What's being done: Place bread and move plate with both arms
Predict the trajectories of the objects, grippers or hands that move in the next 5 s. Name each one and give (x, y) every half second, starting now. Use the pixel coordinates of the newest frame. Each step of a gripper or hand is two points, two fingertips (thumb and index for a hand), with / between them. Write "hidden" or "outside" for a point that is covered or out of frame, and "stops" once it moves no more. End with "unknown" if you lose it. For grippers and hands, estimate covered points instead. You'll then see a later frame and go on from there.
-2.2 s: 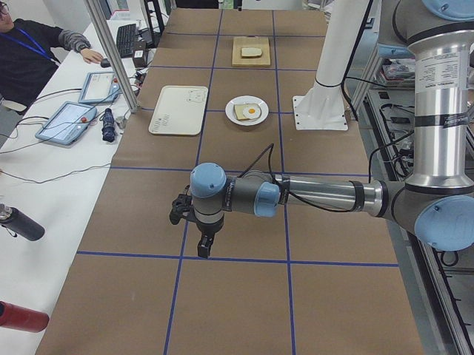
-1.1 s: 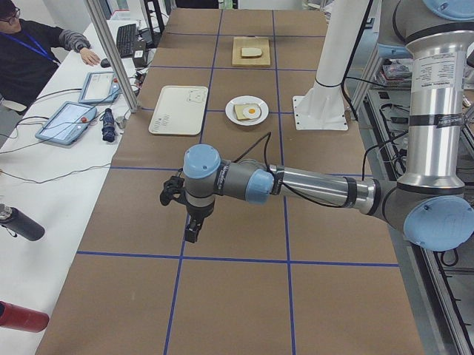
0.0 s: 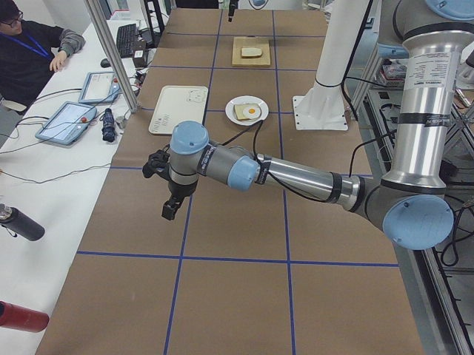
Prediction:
plain bread slice: (251, 53) (251, 53) (251, 53) (251, 53) (251, 53) (251, 51) (250, 50) (246, 49) (239, 48) (233, 50) (241, 76)
robot's left gripper: (171, 217)/(186, 196) (171, 218)/(186, 197) (172, 219)/(187, 198) (175, 222)/(190, 201) (177, 224)/(192, 203) (177, 224)/(192, 203) (177, 223)/(192, 202) (176, 223)/(190, 201) (177, 224)/(191, 202) stops
robot's right gripper: (230, 25)/(231, 20) (237, 36)/(238, 34) (243, 45)/(244, 42) (246, 48)/(246, 46) (246, 49)/(247, 47) (247, 50)/(247, 50) (247, 46)/(247, 46) (244, 38)/(244, 38) (234, 36)/(233, 36) (225, 46)/(225, 46) (232, 70)/(232, 70)

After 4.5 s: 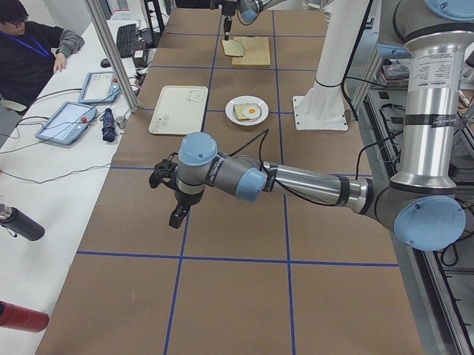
plain bread slice: (233, 48) (240, 74) (247, 99) (249, 102) (250, 105) stops
robot's left gripper: (177, 225)/(191, 203) (178, 227)/(191, 205) (180, 229)/(193, 206) (180, 229)/(193, 207) (180, 229)/(193, 207) (180, 228)/(193, 206) (178, 224)/(192, 202) (175, 192)/(191, 173) (192, 161)/(200, 141) (218, 146)/(219, 126) (231, 137)/(232, 119)
robot's right gripper: (226, 43)/(226, 43) (231, 68)/(231, 68) (243, 89)/(243, 89) (244, 95)/(244, 95) (244, 97)/(244, 97) (245, 98)/(244, 97) (234, 80)/(234, 76) (215, 49)/(216, 43) (216, 26)/(215, 20) (233, 12)/(231, 6) (241, 7)/(240, 1)

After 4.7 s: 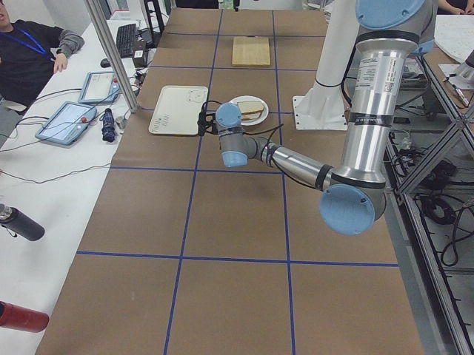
plain bread slice: (250, 107) (250, 107) (250, 107) (250, 107) (250, 107) (250, 107) (250, 107) (250, 107) (251, 105) (249, 101) (239, 95)
white plate with egg toast: (247, 111) (247, 111) (247, 111) (247, 111) (247, 111) (247, 111) (247, 111) (247, 111) (247, 109) (245, 106) (236, 100)
robot's left gripper: (225, 141)/(226, 122) (236, 135)/(237, 116) (247, 128)/(248, 116) (249, 130)/(249, 122) (251, 129)/(251, 121) (255, 127)/(255, 120) (256, 126)/(256, 121) (256, 125)/(256, 121) (257, 121)/(256, 118) (257, 117)/(257, 116) (249, 108)/(248, 107)

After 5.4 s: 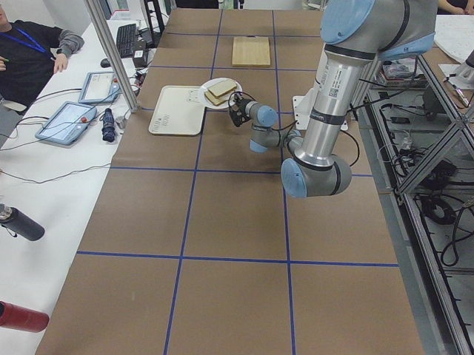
plain bread slice: (222, 88) (208, 89) (194, 90) (185, 93) (180, 97) (175, 101) stops
white plate with egg toast: (220, 94) (206, 95) (193, 96) (184, 99) (180, 103) (176, 107) stops
robot's left gripper: (236, 102)/(236, 101) (225, 96)/(224, 95) (210, 98)/(210, 97) (196, 103)/(195, 102) (194, 106)/(193, 106) (198, 106)/(192, 97) (208, 100)/(200, 85) (218, 100)/(214, 84) (216, 110)/(220, 97) (194, 130)/(204, 121) (172, 180)/(187, 167)

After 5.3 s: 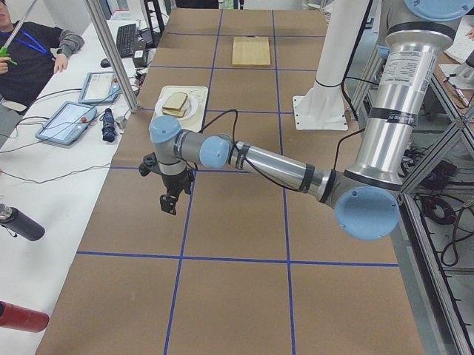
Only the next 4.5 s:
green-handled reacher stick: (18, 27) (21, 27) (24, 26) (17, 26) (18, 27) (21, 28) (23, 29) (28, 31) (35, 33) (34, 36)
hand on the right: (54, 72)/(58, 72) (54, 72)/(58, 72) (54, 72)/(58, 72) (54, 72)/(58, 72) (54, 72)/(58, 72) (54, 72)/(58, 72) (54, 72)/(58, 72) (48, 47)/(48, 45) (40, 17)/(36, 14) (31, 10)/(25, 7)
hand on the left: (5, 57)/(10, 60) (12, 55)/(18, 58) (18, 53)/(25, 56) (21, 51)/(28, 55) (25, 53)/(32, 57) (30, 55)/(37, 59) (35, 57)/(41, 62) (37, 60)/(43, 63) (38, 63)/(45, 63) (41, 67)/(48, 67)
robot's left gripper: (174, 211)/(188, 193) (202, 253)/(212, 228) (216, 267)/(223, 239) stops

